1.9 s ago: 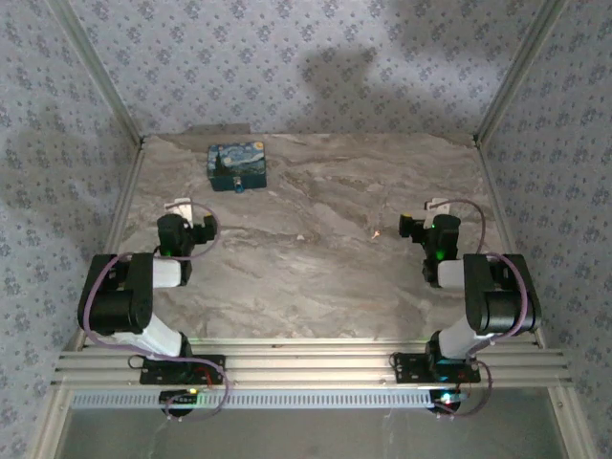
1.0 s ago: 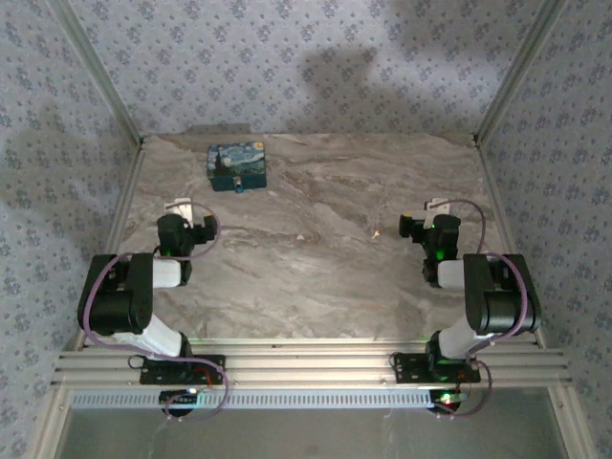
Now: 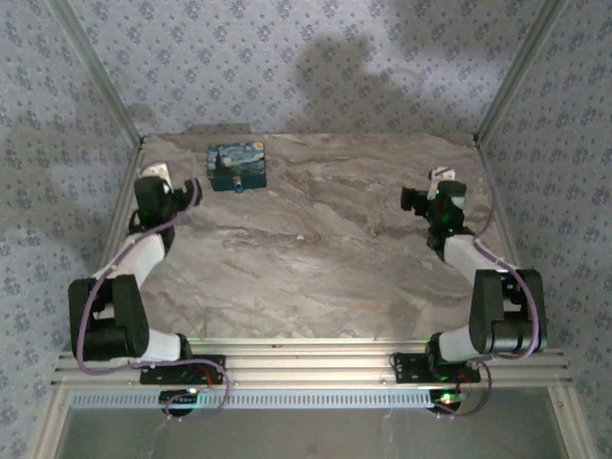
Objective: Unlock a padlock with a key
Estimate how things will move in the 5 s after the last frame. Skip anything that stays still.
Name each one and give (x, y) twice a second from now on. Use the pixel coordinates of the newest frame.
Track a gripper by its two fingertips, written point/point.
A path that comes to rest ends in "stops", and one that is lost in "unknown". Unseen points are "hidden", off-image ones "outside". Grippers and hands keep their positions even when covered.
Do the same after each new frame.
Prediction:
blue Starry Night box: (236, 166) (236, 166) (241, 166) (288, 198) (300, 205) (308, 203) stops
small blue padlock: (238, 186) (238, 186) (241, 186) (290, 223) (303, 228) (309, 226) (311, 226) hidden hidden (311, 226) (311, 226)
robot's left gripper: (158, 190)/(190, 182) (181, 172)/(199, 159) (214, 178)/(223, 169) (261, 212)/(272, 206) (271, 217)/(282, 212) (279, 210)/(292, 205) (262, 208)/(281, 205) (301, 212)/(321, 216) (290, 227)/(309, 233) (287, 233)/(306, 239) (276, 243)/(296, 248)
robot's right gripper: (410, 190)/(444, 191) (381, 184)/(410, 192) (354, 191)/(381, 197) (340, 179)/(366, 186) (317, 202)/(337, 207) (320, 203)/(341, 209) (378, 207)/(400, 218) (374, 221)/(387, 226) (373, 228)/(384, 231) (378, 230)/(381, 230) (372, 237)/(372, 237)

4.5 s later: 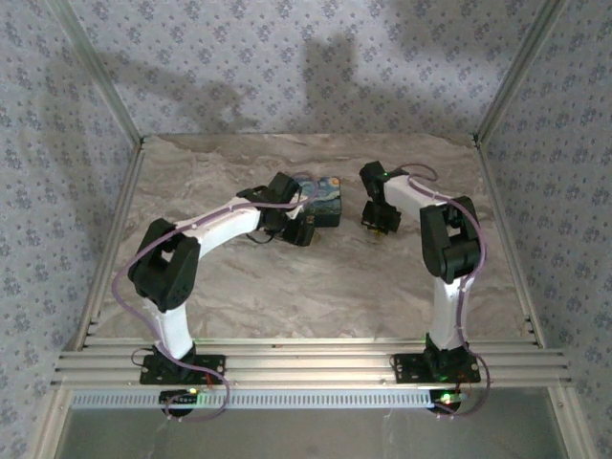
small metal key: (376, 233) hidden hidden hidden hidden hidden hidden hidden hidden hidden (298, 208)
robot's left gripper: (287, 232)/(307, 239) (276, 242)/(296, 248) (260, 237)/(277, 233) (274, 233)/(282, 222) (285, 234)/(288, 221) (295, 232)/(296, 215) (304, 227)/(304, 212) (306, 217)/(306, 217) (295, 199)/(295, 199) (296, 189)/(297, 189) (306, 186)/(306, 186)
robot's right gripper: (378, 230)/(381, 231) (372, 237)/(372, 237) (347, 230)/(347, 230) (318, 222)/(318, 222) (307, 223)/(307, 223) (303, 222)/(303, 222) (303, 226)/(303, 226) (305, 226)/(305, 226) (303, 231)/(317, 227) (318, 222)/(326, 218) (305, 218)/(310, 214)

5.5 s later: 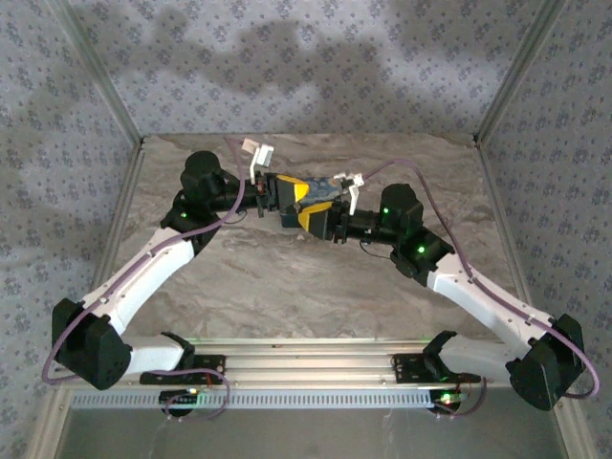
small metal key: (297, 208) hidden hidden hidden (308, 209) (306, 212) (304, 218) stops
robot's left gripper: (307, 186)/(307, 186) (308, 193)/(308, 193) (304, 190)/(304, 190) (310, 196)/(311, 196) (307, 193)/(307, 193) (307, 196)/(307, 196) (307, 205)/(307, 205) (306, 208)/(306, 208) (304, 202)/(306, 206) (299, 204)/(301, 205) (303, 207)/(303, 208)
robot's right gripper: (299, 217)/(304, 212) (293, 208)/(298, 205) (289, 206)/(289, 206) (300, 214)/(300, 214) (311, 212)/(316, 210) (312, 217)/(317, 213) (311, 219)/(317, 214) (305, 222)/(306, 222) (305, 220)/(305, 219) (305, 212)/(305, 212) (305, 212)/(305, 212)

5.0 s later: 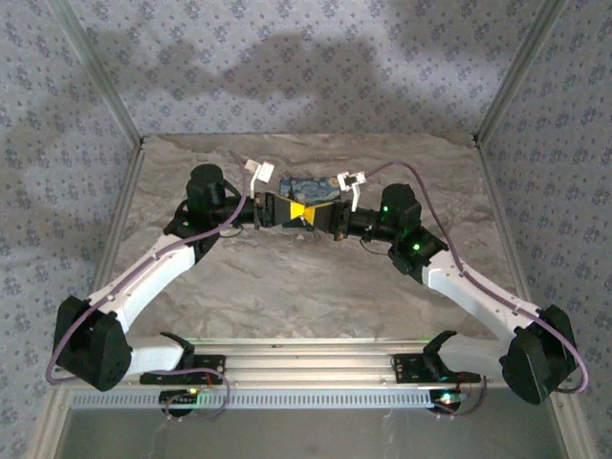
small metal key: (302, 219) (305, 213) (307, 215) (308, 228) (308, 232) (307, 232) (308, 237) (302, 247) (299, 262) (299, 257) (300, 250)
robot's left gripper: (303, 207)/(303, 208) (302, 213)/(302, 213) (302, 213)/(303, 214) (305, 226)/(305, 227) (304, 227)/(304, 228) (302, 221)/(304, 223) (277, 231)/(288, 234) (280, 245)/(287, 246) (283, 243)/(288, 244) (292, 245)/(295, 245) (295, 241)/(298, 242)
robot's right gripper: (305, 212)/(305, 212) (305, 217)/(306, 216) (320, 216)/(325, 214) (306, 214)/(313, 213) (304, 218)/(306, 218) (307, 217)/(307, 217) (306, 216)/(306, 216) (299, 234)/(299, 234) (296, 251)/(296, 251) (298, 246)/(298, 246) (300, 239)/(300, 239)

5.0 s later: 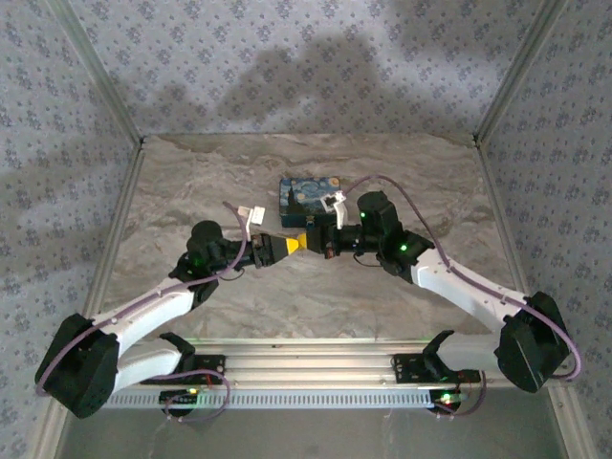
small metal key: (300, 250) (298, 257) hidden hidden (299, 255) (289, 262) (277, 271) (265, 279) (263, 282) stops
robot's left gripper: (295, 241)/(298, 242) (302, 244)/(303, 245) (301, 248)/(301, 248) (298, 248)/(299, 249) (298, 249)/(298, 249) (297, 249)/(297, 249) (285, 261)/(286, 261) (260, 281)/(260, 281) (258, 285)/(258, 285) stops
robot's right gripper: (300, 238)/(300, 238) (300, 235)/(300, 235) (300, 237)/(300, 237) (298, 239)/(298, 239) (297, 240)/(297, 240) (297, 240)/(297, 240) (301, 244)/(313, 242) (300, 257)/(321, 255) (297, 245)/(318, 244) (299, 229)/(319, 228) (309, 227)/(313, 227)

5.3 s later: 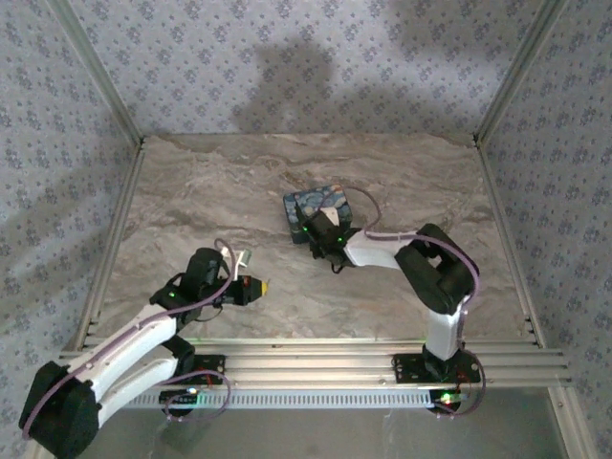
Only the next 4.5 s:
blue Starry Night box: (318, 213) (315, 224) (314, 231) (313, 234) (313, 239) (314, 239) (312, 241) (307, 245) (310, 241) (311, 236)
small metal key: (269, 283) (276, 279) (283, 276) (290, 271) (296, 265) (300, 261) (300, 262) (291, 268) (271, 275) (267, 277)
robot's left gripper: (264, 286)/(264, 286) (273, 280)/(273, 280) (279, 277)/(279, 277) (286, 272)/(286, 272) (293, 267)/(293, 267) (296, 265)/(296, 265) (302, 260)/(302, 260) (288, 269)/(289, 269) (264, 274)/(265, 274) (263, 280)/(263, 280)
robot's right gripper: (321, 241)/(326, 240) (313, 261)/(318, 260) (304, 255)/(308, 255) (306, 253)/(310, 254) (306, 254)/(310, 256) (308, 254)/(311, 255) (308, 253)/(308, 253) (306, 257)/(306, 257) (306, 277)/(306, 277) (317, 263)/(322, 263)

